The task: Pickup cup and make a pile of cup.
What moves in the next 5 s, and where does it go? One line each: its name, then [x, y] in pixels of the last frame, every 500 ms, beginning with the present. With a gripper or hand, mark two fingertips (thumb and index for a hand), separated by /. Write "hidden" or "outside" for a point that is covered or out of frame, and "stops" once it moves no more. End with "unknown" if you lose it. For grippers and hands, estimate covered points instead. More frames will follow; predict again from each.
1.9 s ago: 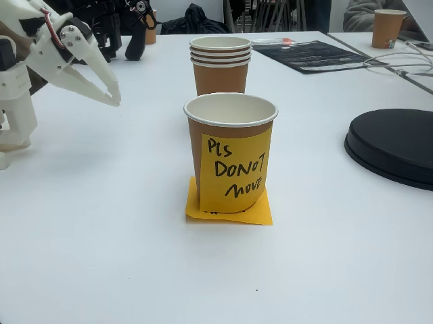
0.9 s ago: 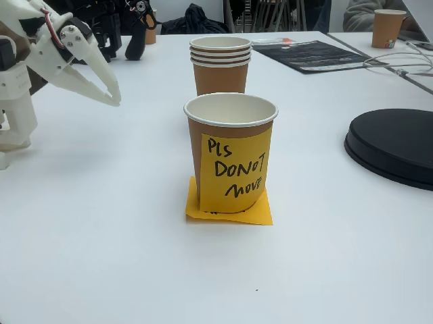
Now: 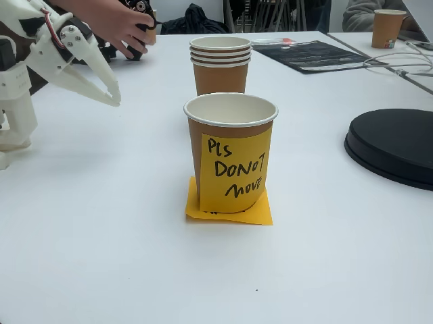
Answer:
gripper: [121, 111]/[121, 111] [121, 111]/[121, 111] [116, 113]/[116, 113] [141, 54]/[141, 54] outside outside outside outside [200, 33]/[214, 23] [194, 52]/[212, 40] [172, 72]/[192, 59]

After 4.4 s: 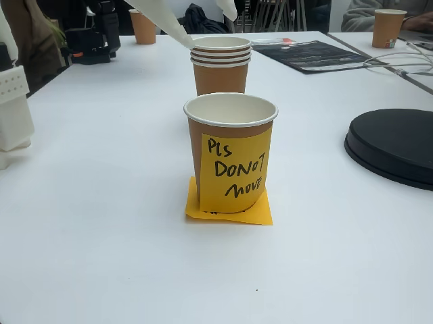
brown paper cup with yellow note: [231, 153] [231, 153] [231, 153] [231, 153] [231, 153] [231, 153] [230, 152] [228, 151] [226, 151] [221, 146] [224, 89]
human hand on the left: outside outside [152, 0]/[166, 5] [152, 0]/[166, 6] [153, 2]/[167, 9] [155, 9]/[169, 16] [156, 15]/[170, 23] [158, 19]/[171, 27] [159, 23]/[172, 32] [158, 16]/[172, 24] outside
gripper: [193, 51]/[211, 40] [180, 69]/[199, 56] [166, 83]/[186, 69] [166, 95]/[186, 81] [165, 103]/[191, 83] [164, 118]/[191, 96] [185, 131]/[209, 107] [186, 145]/[210, 121] [185, 152]/[197, 139] [184, 149]/[184, 149] [192, 103]/[192, 103]

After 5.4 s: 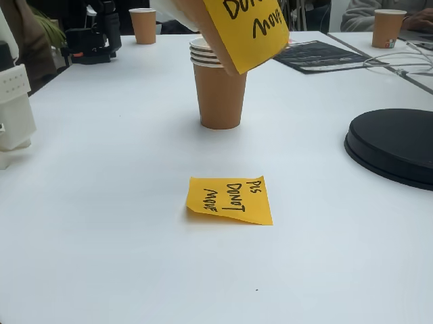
brown paper cup with yellow note: [231, 17] hidden hidden hidden [207, 1] [209, 4] [210, 7] [210, 13] [210, 20] [215, 39] [219, 58]
brown paper cup with small printed logo: [388, 28] [388, 28] [388, 28] [375, 23] [328, 20] [316, 24] stops
human hand on the right: [423, 26]/[431, 28] [423, 26]/[431, 28] [383, 8]/[389, 19] [366, 2]/[364, 14] [350, 2]/[333, 6] [366, 11]/[358, 14] [395, 26]/[402, 26] [403, 31]/[416, 31] [399, 28]/[410, 31] outside outside
gripper: [198, 31]/[198, 31] outside outside outside outside outside [188, 1]/[188, 1] [187, 0]/[187, 0] [189, 13]/[189, 13] [191, 29]/[190, 28] [192, 30]/[182, 20]

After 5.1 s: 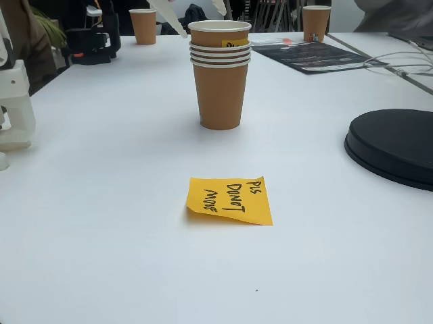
white cable: [402, 59] [401, 56] [393, 49] [369, 43] [371, 45] [374, 42] [376, 41] [377, 44] [376, 49] stops
human hand on the left: outside outside outside [136, 0]/[151, 0] [135, 0]/[150, 0] [136, 0]/[151, 3] [136, 2]/[151, 11] [135, 8]/[149, 17] [135, 13]/[149, 23] stops
human hand on the right: outside [406, 26]/[413, 29] [407, 30]/[401, 40] [406, 31]/[409, 40] [405, 35]/[411, 44] [405, 36]/[410, 44] [406, 37]/[411, 45] [400, 31]/[402, 38] [395, 20]/[392, 25] [421, 27]/[430, 29] [421, 26]/[430, 28]
gripper: [192, 30]/[182, 20] [178, 46]/[176, 33] [150, 54]/[157, 40] [132, 61]/[138, 53] [121, 67]/[121, 67] [121, 79]/[121, 79] [108, 99]/[108, 99] [105, 108]/[105, 108] [104, 123]/[104, 123] [106, 124]/[106, 124] [109, 120]/[109, 120]

